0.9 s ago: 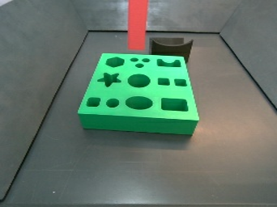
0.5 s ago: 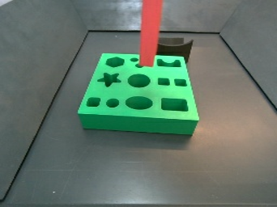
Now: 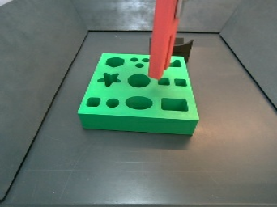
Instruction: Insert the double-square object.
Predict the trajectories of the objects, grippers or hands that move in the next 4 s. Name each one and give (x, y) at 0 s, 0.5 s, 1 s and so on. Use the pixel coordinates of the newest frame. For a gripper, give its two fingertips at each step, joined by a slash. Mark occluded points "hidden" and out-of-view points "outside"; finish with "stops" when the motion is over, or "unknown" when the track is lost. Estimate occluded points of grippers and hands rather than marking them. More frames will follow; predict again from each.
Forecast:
red two-pronged double-square peg: (165, 35) (172, 44) (180, 46) (183, 45) (183, 46) (182, 47) (182, 50) (183, 53) (181, 63)
green block with shaped holes: (139, 91) (139, 91) (139, 91) (139, 91) (139, 91) (139, 91) (140, 91) (140, 92) (142, 96)
gripper: (180, 17)/(159, 13) (185, 35)/(169, 29) (191, 40)/(179, 33) (190, 40)/(184, 32) (190, 40)/(188, 33) (187, 42)/(184, 34) (182, 42)/(179, 34) (190, 45)/(186, 37) (187, 61)/(182, 53)

